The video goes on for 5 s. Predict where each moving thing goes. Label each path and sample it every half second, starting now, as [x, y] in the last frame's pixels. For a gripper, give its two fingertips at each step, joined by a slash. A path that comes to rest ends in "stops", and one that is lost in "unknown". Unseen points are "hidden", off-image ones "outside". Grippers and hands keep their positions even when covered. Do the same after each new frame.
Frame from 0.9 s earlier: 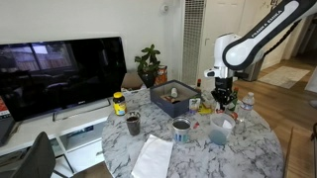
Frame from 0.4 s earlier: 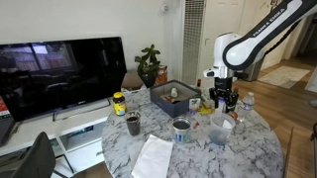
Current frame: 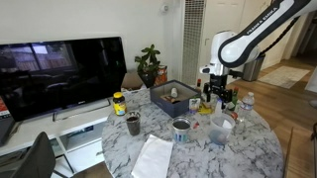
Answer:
red wrapped candy: [196, 125] [196, 125] [196, 125] [196, 125] [197, 124] [201, 123] stops
gripper: [209, 102]/[223, 109] [196, 105]/[206, 111] [191, 114]/[198, 120] [190, 119]/[196, 125] [190, 120]/[195, 125] [192, 121]/[194, 123] [192, 119]/[194, 122] [197, 114]/[199, 120] [200, 117]/[200, 124] [202, 120]/[201, 124] [202, 123]/[201, 124]

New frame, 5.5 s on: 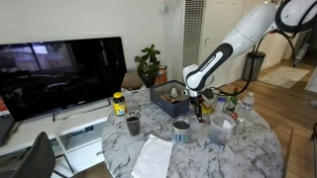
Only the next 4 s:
red wrapped candy: [203, 120] [206, 111] [210, 102] [215, 111] [216, 126] [218, 139] stops
gripper: [202, 122]/[202, 122] [205, 113]/[205, 113] [210, 103]/[210, 103] [218, 107]/[218, 108] [219, 112]/[224, 114] [217, 99]/[228, 104] [229, 77]/[244, 78] [234, 69]/[250, 70] unknown

